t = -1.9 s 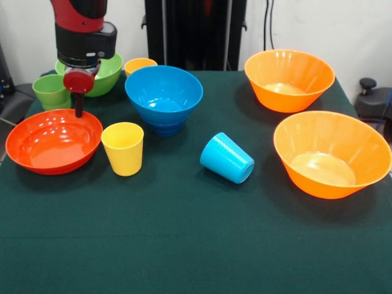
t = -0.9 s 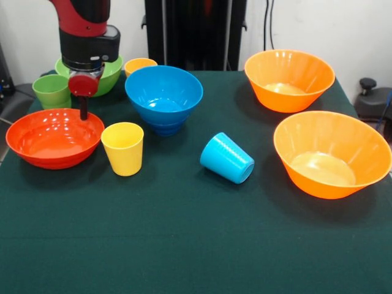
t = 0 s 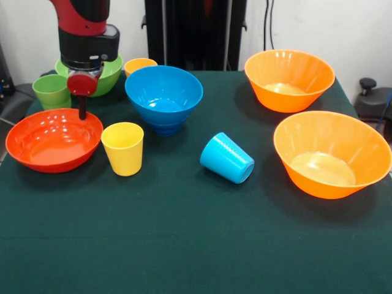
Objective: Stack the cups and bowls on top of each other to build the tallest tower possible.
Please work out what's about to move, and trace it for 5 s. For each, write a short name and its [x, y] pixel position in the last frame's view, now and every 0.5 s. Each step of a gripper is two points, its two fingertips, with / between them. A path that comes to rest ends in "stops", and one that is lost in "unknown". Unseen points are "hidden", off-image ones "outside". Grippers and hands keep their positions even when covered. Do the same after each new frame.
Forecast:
robot gripper: [82, 119]/[85, 107] [81, 120]/[84, 108] [78, 122]/[81, 110] [76, 123]/[80, 111] [76, 125]/[79, 117] [76, 126]/[78, 121] [72, 120]/[74, 116] [72, 119]/[73, 115] [72, 119]/[73, 115] [68, 117]/[69, 114] [63, 115]/[65, 111]

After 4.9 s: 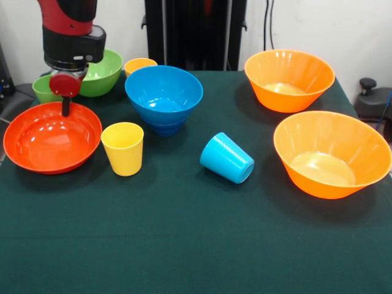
red shallow bowl: [53, 138] [49, 138] [40, 131] [39, 124] [41, 119] [47, 110] [57, 106] [74, 104] [90, 96] [99, 91] [108, 85]
robot gripper: [65, 116]/[67, 112] [54, 110]/[56, 106] [43, 100]/[45, 96] [37, 92]/[40, 89] [39, 87]/[41, 83] [43, 78]/[46, 75] [53, 75]/[55, 71] [67, 72]/[69, 69] [81, 64]/[83, 61] [91, 59]/[93, 55] [101, 53]/[103, 49]

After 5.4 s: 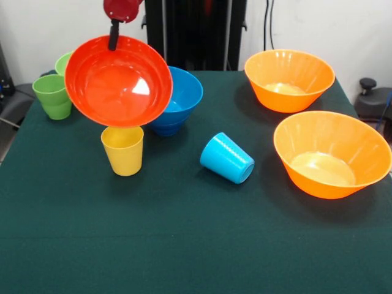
red shallow bowl: [118, 81] [128, 75] [138, 75] [141, 72] [143, 69] [143, 66] [145, 68] [151, 74] [149, 78] [149, 76] [150, 75]
robot gripper: [112, 50]/[113, 46] [120, 43]/[122, 40] [132, 43]/[134, 40] [137, 41]/[139, 38] [140, 38]/[141, 35] [140, 36]/[141, 32] [142, 37]/[144, 33] [147, 44]/[148, 40] [147, 48]/[149, 45] [150, 47]/[151, 44] [152, 46]/[154, 43]

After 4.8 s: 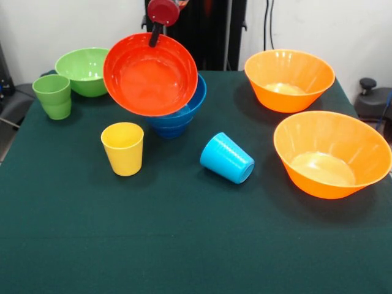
red shallow bowl: [150, 75] [151, 75] [152, 75] [158, 78] [168, 84] [166, 81] [164, 76] [163, 74] stops
robot gripper: [152, 46]/[154, 43] [153, 46]/[154, 43] [154, 46]/[156, 43] [161, 50]/[163, 46] [169, 56]/[171, 52] [166, 52]/[168, 49] [162, 47]/[163, 43] [162, 45]/[163, 42] [161, 45]/[163, 42] [160, 44]/[162, 41] [158, 43]/[160, 39]

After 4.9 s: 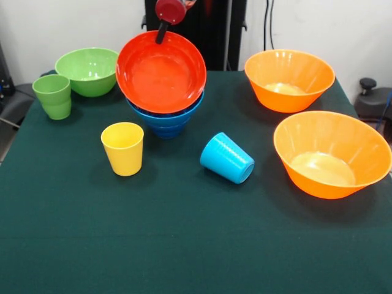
robot gripper: [158, 43]/[160, 40] [154, 46]/[161, 36] [151, 44]/[159, 33] [150, 41]/[158, 30] [143, 36]/[152, 25] [120, 34]/[131, 23] [95, 31]/[107, 21] [80, 31]/[94, 21] [71, 33]/[85, 23] [74, 40]/[86, 29] [78, 48]/[88, 36]

